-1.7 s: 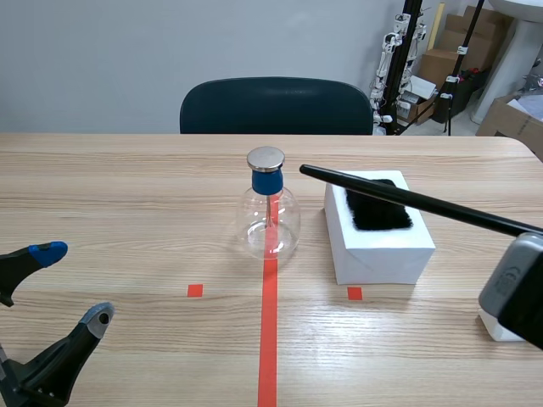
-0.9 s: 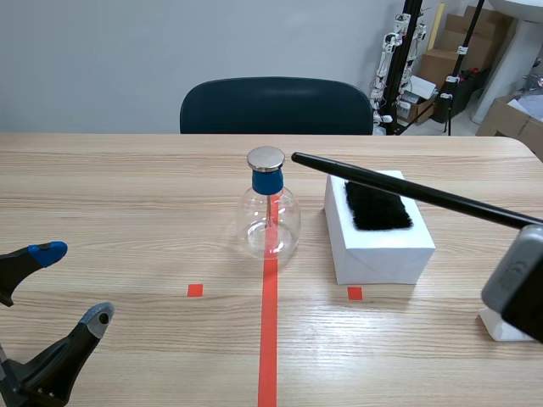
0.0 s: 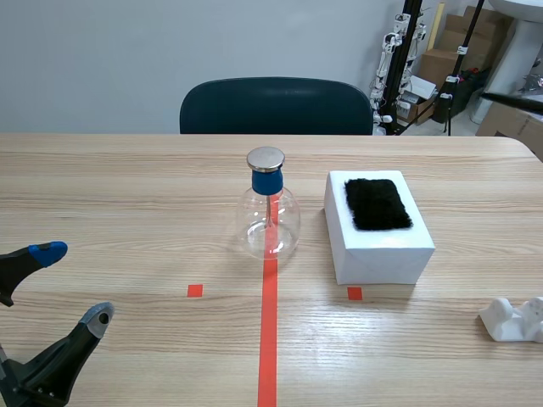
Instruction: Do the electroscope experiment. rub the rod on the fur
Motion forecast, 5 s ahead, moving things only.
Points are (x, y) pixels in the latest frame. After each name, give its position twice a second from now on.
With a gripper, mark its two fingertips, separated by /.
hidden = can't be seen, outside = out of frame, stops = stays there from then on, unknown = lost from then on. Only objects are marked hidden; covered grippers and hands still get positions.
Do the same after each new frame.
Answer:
black rod with red handle: (540, 108) (511, 134) (482, 160) (461, 181) (470, 182) (465, 187) (451, 190) (444, 194) (442, 199) (458, 199) (478, 196)
robot's right gripper: outside outside outside (525, 167)/(524, 157) (533, 170)/(532, 160) (541, 170)/(541, 159) outside outside outside outside (532, 187)/(532, 176)

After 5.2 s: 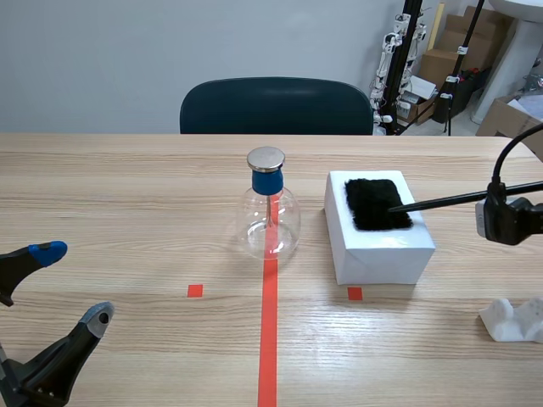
black rod with red handle: (481, 196) (484, 193) (468, 194) (453, 194) (447, 190) (468, 189) (478, 179) (492, 122) (448, 196) (418, 254) (398, 274)
robot's right gripper: outside outside outside (530, 185)/(531, 174) (521, 186)/(522, 175) (521, 186)/(522, 175) outside outside outside (534, 291)/outside (512, 315)/(523, 298)

